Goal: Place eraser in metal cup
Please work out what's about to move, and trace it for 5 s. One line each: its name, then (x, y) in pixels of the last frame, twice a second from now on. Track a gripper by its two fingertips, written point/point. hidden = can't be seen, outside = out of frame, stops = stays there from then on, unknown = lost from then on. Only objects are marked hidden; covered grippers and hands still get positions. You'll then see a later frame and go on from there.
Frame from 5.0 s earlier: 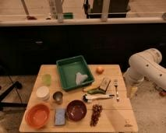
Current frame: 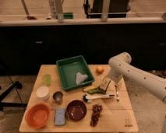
rectangular whiteboard eraser: (105, 85) (104, 85) (103, 85) (102, 85) (102, 85) (101, 85) (100, 85) (99, 85) (98, 85) (98, 85) (97, 85)
robot's right gripper: (118, 88)/(104, 78) (115, 89)/(102, 80) (113, 90)/(100, 81) (112, 91)/(99, 83) (111, 91)/(100, 84) (108, 90)/(103, 87) (107, 89)/(105, 88) (106, 88)/(105, 87) (104, 88)/(103, 87) (100, 87)/(98, 86) (93, 86)/(91, 85)

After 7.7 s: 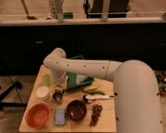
rectangular whiteboard eraser: (60, 87) (58, 89) (58, 91) (57, 92) (57, 94) (57, 96) (57, 97) (57, 98) stops
robot's right gripper: (60, 88)/(58, 87) (59, 89)/(57, 88) (58, 90)/(56, 89) (57, 91)/(55, 91) (55, 94)/(53, 94) (55, 95)/(53, 95) (56, 96)/(54, 96) (56, 96)/(54, 96) (60, 97)/(50, 95) (64, 98)/(46, 94) (64, 98)/(46, 94)

